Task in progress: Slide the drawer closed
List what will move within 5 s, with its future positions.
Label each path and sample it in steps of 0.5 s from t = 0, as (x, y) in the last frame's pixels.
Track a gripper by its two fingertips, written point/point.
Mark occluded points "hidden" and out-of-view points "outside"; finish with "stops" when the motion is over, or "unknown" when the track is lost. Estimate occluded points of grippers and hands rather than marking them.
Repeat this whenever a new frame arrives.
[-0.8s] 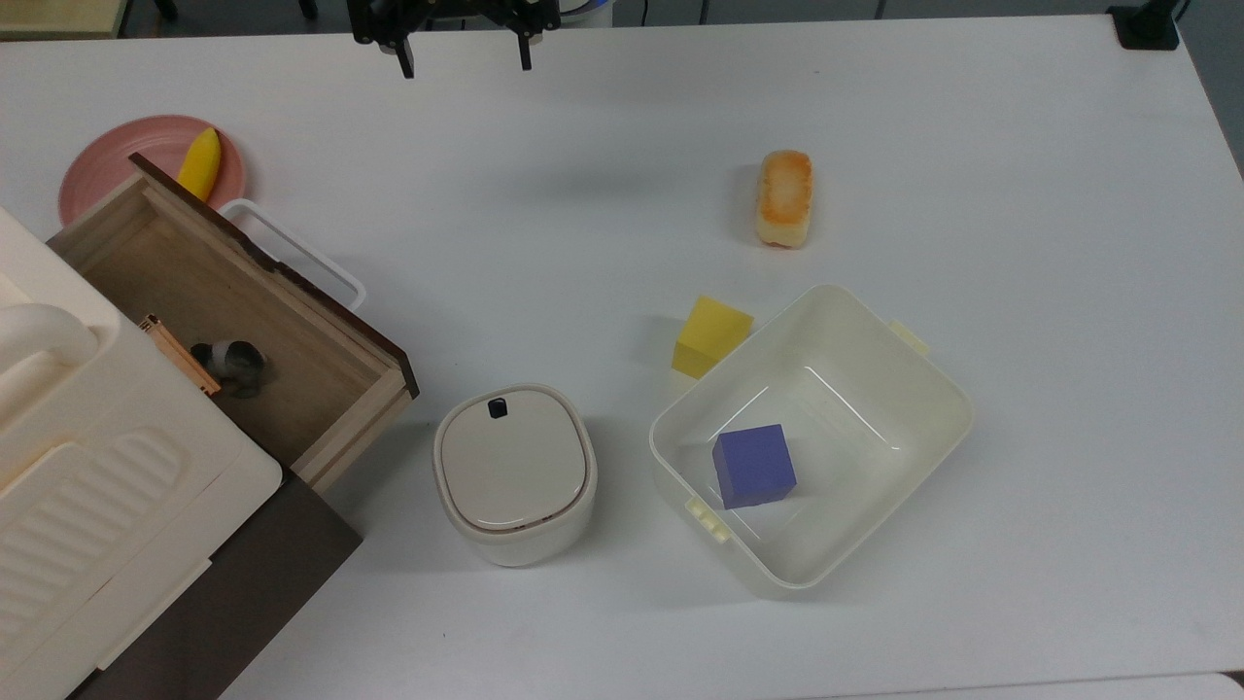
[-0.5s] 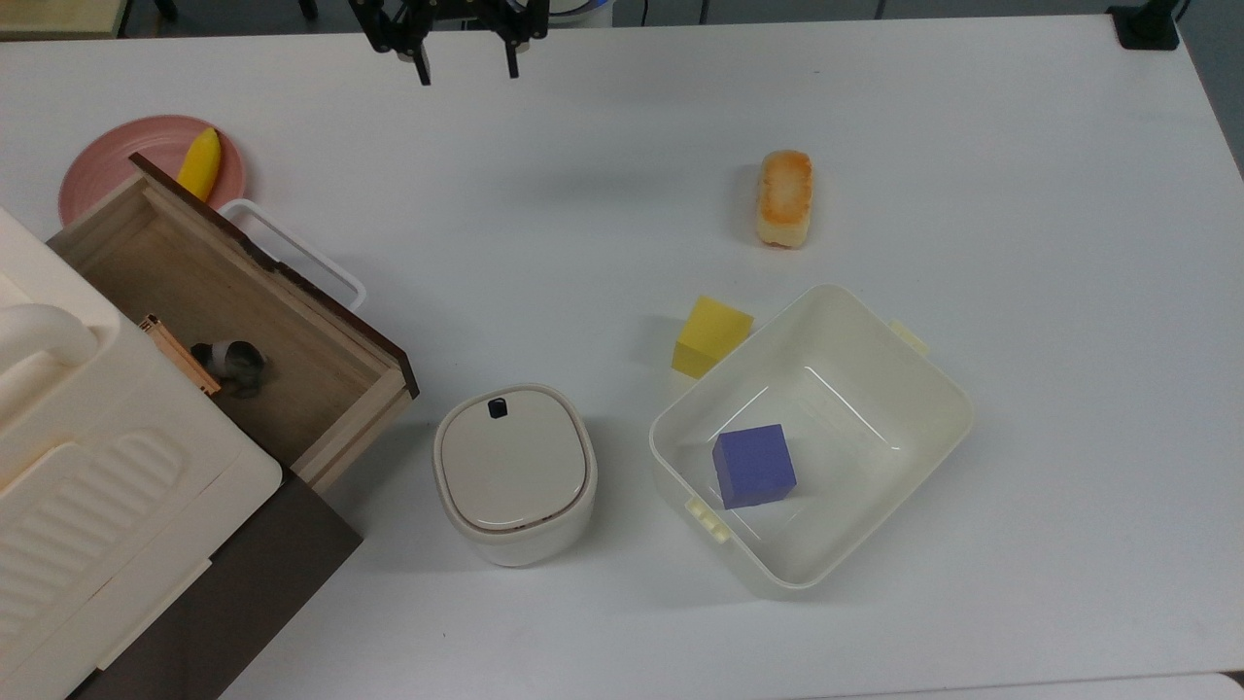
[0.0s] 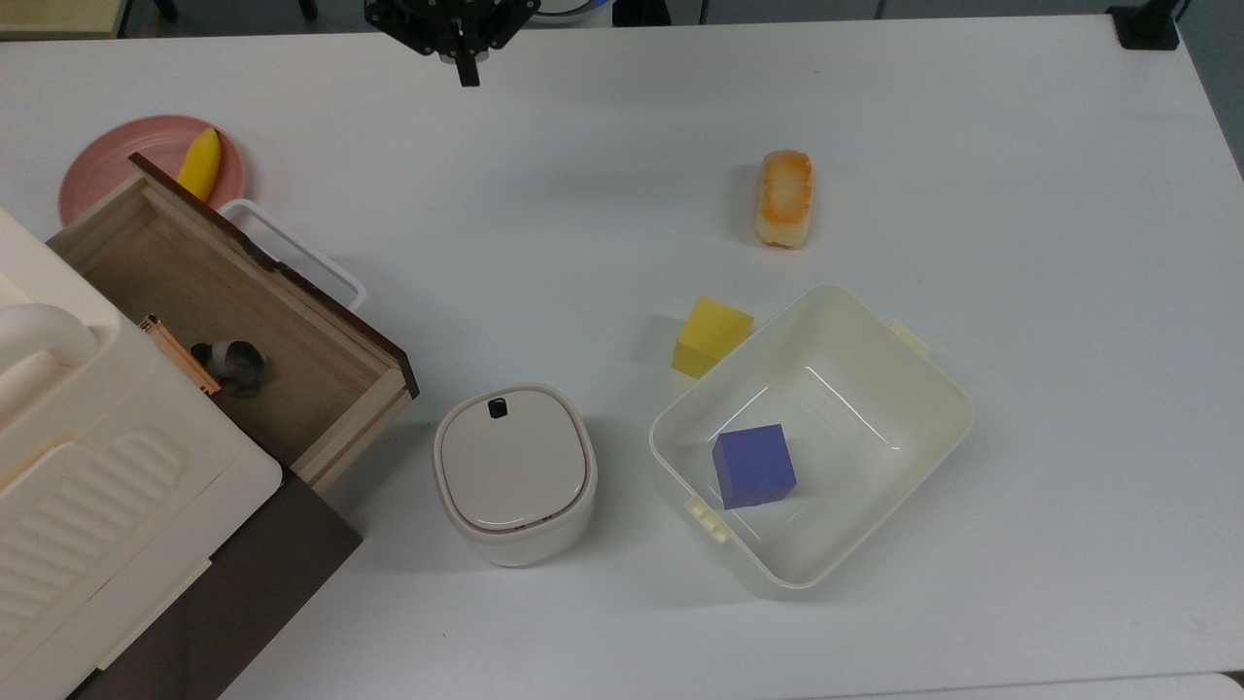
wooden drawer with white handle: (222, 331) (222, 331) (222, 331) (222, 331) (203, 348) (144, 403) (119, 427) stops
gripper: (470, 77)/(473, 77) (468, 77)/(469, 77) (410, 101)/(411, 101) (362, 189)/(362, 190) (307, 258)/(307, 259) (211, 299)/(211, 300) (193, 331)/(193, 331) (244, 332)/(244, 332) (387, 258)/(388, 258) (475, 135)/(477, 135) (458, 126)/(520, 128)

